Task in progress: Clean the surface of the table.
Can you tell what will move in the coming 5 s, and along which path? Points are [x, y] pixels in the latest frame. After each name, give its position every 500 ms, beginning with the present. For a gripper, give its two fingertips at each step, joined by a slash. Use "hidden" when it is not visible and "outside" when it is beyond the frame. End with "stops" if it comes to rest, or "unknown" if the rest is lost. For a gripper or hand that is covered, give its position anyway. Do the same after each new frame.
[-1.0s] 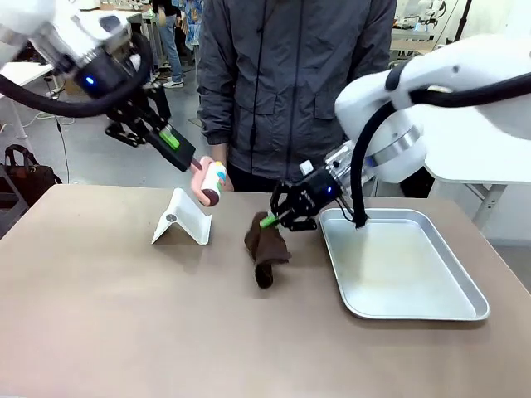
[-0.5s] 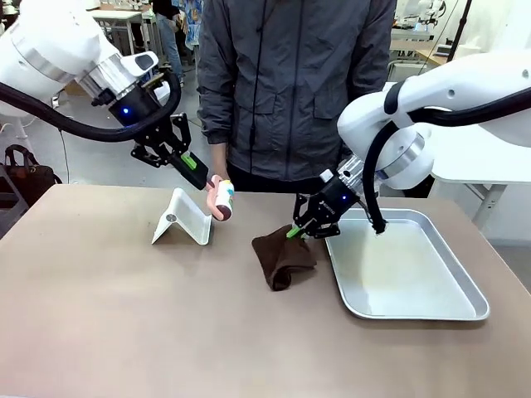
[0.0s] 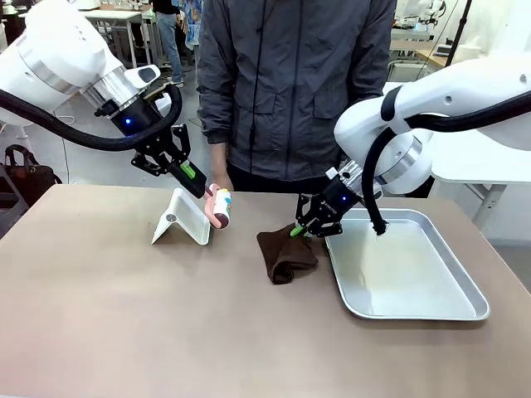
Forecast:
pink lint roller with black handle: [204, 193] [200, 194] [186, 201] [185, 205] stops
robot's left gripper: [194, 178]/[187, 183] [193, 178]/[186, 183] [175, 189]/[167, 193] [178, 194]/[170, 198] [183, 195]/[176, 199] [184, 194]/[176, 198] [184, 194]/[175, 198] [184, 195]/[163, 203] [187, 186]/[154, 200] [188, 176]/[154, 191] [168, 162]/[136, 183]
robot's right gripper: [296, 240]/[292, 237] [297, 240]/[293, 237] [295, 247]/[291, 245] [291, 250]/[287, 248] [290, 251]/[287, 248] [290, 251]/[286, 248] [290, 251]/[286, 248] [292, 255]/[281, 246] [296, 258]/[272, 237] [302, 251]/[275, 231] [329, 224]/[297, 209]

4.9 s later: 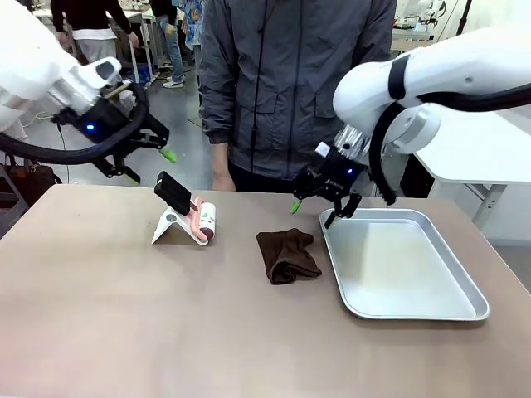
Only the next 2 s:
robot's left gripper: [177, 163]/[144, 183] [125, 178]/[101, 205] [91, 176]/[87, 213] stops
robot's right gripper: [323, 230]/[291, 214] [363, 225]/[332, 201] [405, 239]/[390, 201] [410, 240]/[403, 201] [408, 241]/[400, 202]

